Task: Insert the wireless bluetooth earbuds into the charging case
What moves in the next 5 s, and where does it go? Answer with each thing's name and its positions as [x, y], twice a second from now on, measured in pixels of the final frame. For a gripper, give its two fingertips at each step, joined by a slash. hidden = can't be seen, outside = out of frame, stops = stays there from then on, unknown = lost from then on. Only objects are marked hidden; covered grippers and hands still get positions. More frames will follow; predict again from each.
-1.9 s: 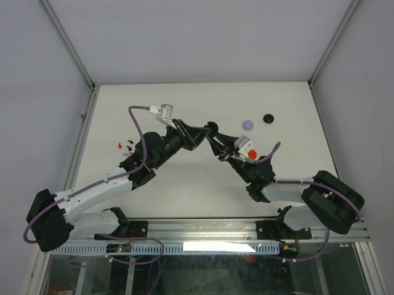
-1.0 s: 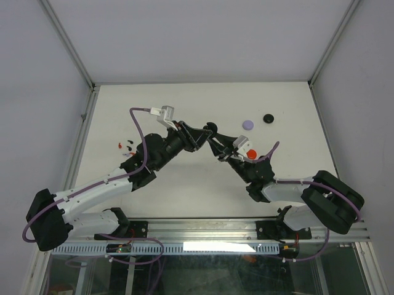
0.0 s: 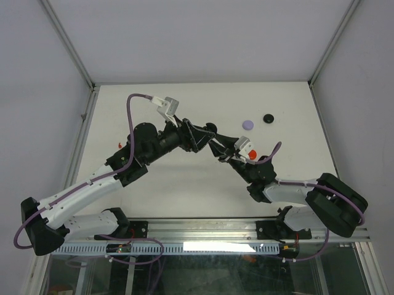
black charging case: [211, 130] [209, 129] [209, 129] [208, 133] [203, 143] [202, 146] [207, 147] [214, 149] [219, 152] stops
robot's left gripper: [204, 129]/[214, 134] [205, 134]/[216, 139] [212, 138]/[221, 144] [189, 120]/[200, 126] [199, 129]/[206, 135] [204, 136]/[209, 141] [194, 130]/[201, 135] [151, 124]/[172, 127] [140, 129]/[162, 130] stops
robot's right gripper: [205, 135]/[209, 131] [204, 135]/[208, 131] [204, 135]/[208, 131] [204, 140]/[207, 136] [203, 147]/[204, 143] [199, 150]/[201, 145] [202, 150]/[204, 147] [213, 151]/[215, 151] [217, 155]/[222, 156] [234, 147]/[246, 149] [246, 154]/[259, 158]

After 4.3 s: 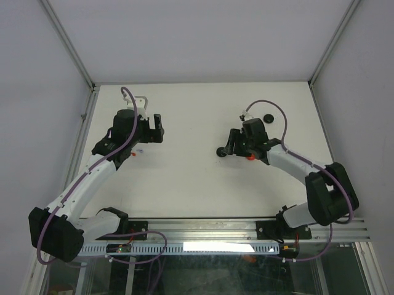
red charging case: [251, 154] hidden hidden hidden [211, 144] [209, 144] [205, 144] [201, 145] [197, 144] [194, 141] [194, 141]
robot's left gripper: [141, 129]/[163, 131] [142, 129]/[163, 131] [142, 130]/[163, 131] [150, 132]/[169, 134] [172, 132]/[185, 133] [194, 138]/[202, 138] [200, 141]/[205, 140] [202, 141]/[204, 141] [198, 139]/[200, 141] [195, 136]/[197, 139] [194, 135]/[196, 138]
robot's right gripper: [225, 151]/[235, 152] [245, 155]/[259, 158] [245, 155]/[257, 158] [241, 154]/[251, 156] [217, 146]/[227, 145] [200, 149]/[209, 143] [198, 149]/[207, 142] [196, 152]/[209, 141] [217, 136]/[233, 126] [214, 135]/[229, 125] [200, 166]/[205, 150]

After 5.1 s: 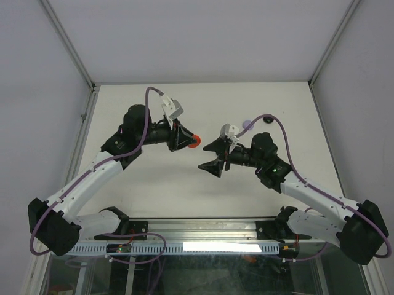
red charging case: [194, 141] [195, 147] [196, 152] [196, 152] [196, 151] [195, 152] [202, 162] [210, 159] [215, 151] stops
robot's left gripper: [195, 137]/[197, 140] [197, 145]/[198, 149] [198, 148]/[198, 151] [196, 144]/[198, 150] [193, 136]/[198, 147] [189, 129]/[198, 143] [164, 122]/[181, 129] [129, 141]/[146, 135] [120, 149]/[132, 142] [128, 156]/[135, 152] [134, 156]/[137, 154]
robot's right gripper: [198, 166]/[203, 149] [196, 163]/[197, 149] [195, 157]/[195, 153] [195, 157]/[195, 153] [195, 158]/[195, 154] [195, 158]/[196, 154] [203, 171]/[203, 167] [208, 170]/[209, 166] [214, 156]/[217, 153] stops

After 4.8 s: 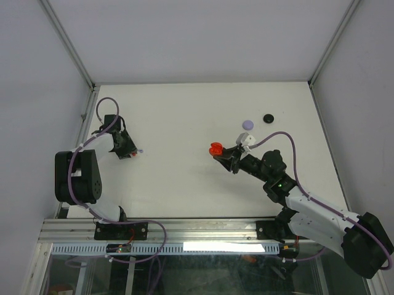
red earbud: [133, 154] hidden hidden hidden hidden [168, 155] [168, 155] [168, 155] [167, 157] stops
robot's left gripper: [130, 156]/[136, 153] [141, 159]/[143, 158] [177, 157]/[179, 157] [171, 159]/[178, 161] [157, 156]/[166, 158] [149, 151]/[159, 150] [161, 155]/[171, 152] [158, 152]/[169, 150] [157, 156]/[169, 156] [156, 158]/[166, 158] [161, 155]/[167, 155]

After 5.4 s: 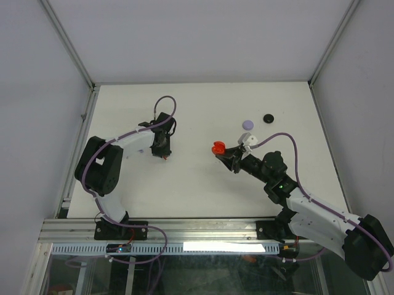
red charging case: [219, 148] [217, 151] [215, 145] [213, 141] [212, 141] hidden hidden [213, 139] [214, 138] hidden [215, 136]
robot's left gripper: [162, 156]/[166, 156] [167, 151]/[169, 151] [183, 132]/[186, 133] [201, 129]/[203, 130] [210, 132]/[213, 134] [214, 136]/[216, 138] [213, 138]/[215, 140] [212, 141]/[214, 143] [213, 139]/[218, 144] [208, 135]/[223, 146] [182, 124]/[199, 129]
robot's right gripper: [217, 154]/[219, 151] [215, 157]/[217, 154] [213, 151]/[215, 148] [210, 147]/[212, 143] [209, 145]/[211, 142] [209, 144]/[212, 141] [209, 145]/[212, 142] [210, 144]/[212, 141] [211, 143]/[213, 140] stops

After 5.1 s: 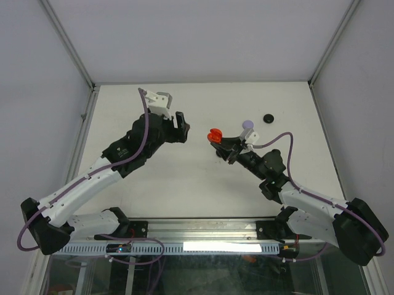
red charging case: [215, 136] [217, 140] [218, 141] [219, 141] [219, 142] [221, 143] [223, 144] stops
robot's left gripper: [171, 123]/[189, 125] [129, 140]/[144, 136] [115, 148]/[124, 144] [117, 146]/[122, 144] [120, 146]/[122, 146] [140, 137]/[142, 137] [178, 156]/[180, 157] [181, 167]/[187, 170] [173, 165]/[180, 168] [164, 163]/[172, 165] [169, 158]/[175, 159]
robot's right gripper: [212, 141]/[215, 138] [215, 146]/[217, 143] [216, 147]/[219, 144] [216, 147]/[219, 144] [217, 147]/[220, 144] [218, 148]/[221, 145] [220, 149]/[223, 146] stops

